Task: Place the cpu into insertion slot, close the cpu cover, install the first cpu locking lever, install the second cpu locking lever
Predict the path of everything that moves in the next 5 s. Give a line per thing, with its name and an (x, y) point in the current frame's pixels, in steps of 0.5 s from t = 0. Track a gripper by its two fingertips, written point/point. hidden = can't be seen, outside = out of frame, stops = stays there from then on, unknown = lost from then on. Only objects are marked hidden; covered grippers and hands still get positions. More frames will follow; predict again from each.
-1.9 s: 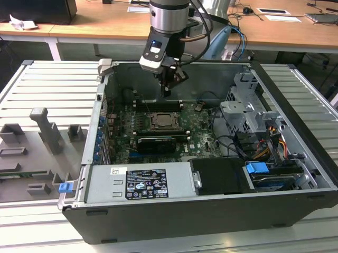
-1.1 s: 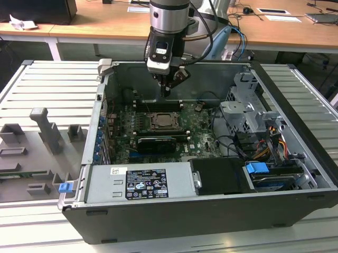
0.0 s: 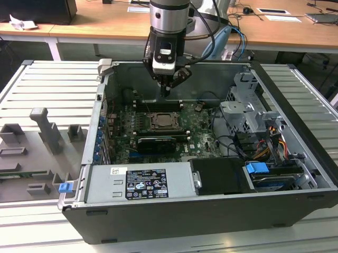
gripper: (165, 98)/(165, 98) (165, 98)/(165, 98) (165, 98)/(164, 98) (164, 98)/(164, 98) (164, 98)/(164, 98) (164, 98)/(164, 98) (164, 98)/(164, 98) (163, 99)/(163, 99) (162, 99)/(162, 99) (155, 100)/(155, 100) (152, 101)/(152, 101)

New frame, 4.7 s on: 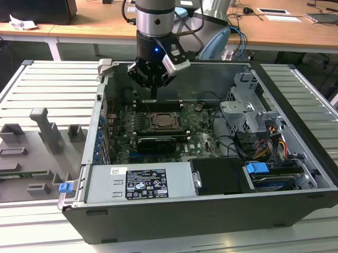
gripper: (154, 100)/(153, 100) (151, 102)/(151, 102) (149, 104)/(149, 104) (145, 104)/(145, 104) (143, 104)/(143, 104) (142, 105)/(142, 105) (140, 105)/(140, 105) (140, 105)/(139, 105) (139, 104)/(139, 104) stops

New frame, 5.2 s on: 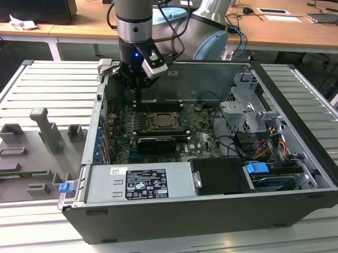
metal CPU locking lever: (147, 106) (148, 106) (149, 106) (151, 105) (152, 105) (154, 105) (157, 106) (160, 107) stops
gripper: (139, 101)/(139, 101) (140, 101)/(140, 101) (143, 101)/(143, 101) (146, 101)/(146, 101) (147, 101)/(147, 101) (150, 101)/(150, 101) (153, 102)/(153, 102) (157, 102)/(156, 102) (160, 102)/(160, 102) (161, 103)/(160, 103) (163, 106)/(162, 106)

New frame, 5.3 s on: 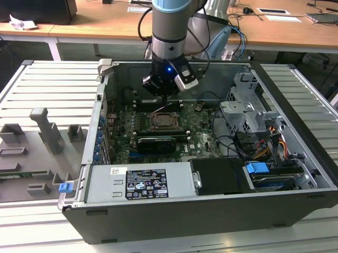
gripper: (164, 106)/(164, 106) (164, 106)/(164, 106) (165, 107)/(165, 107) (166, 108)/(166, 108) (167, 109)/(167, 109) (168, 110)/(168, 110) (169, 111)/(169, 111) (169, 112)/(169, 112) stops

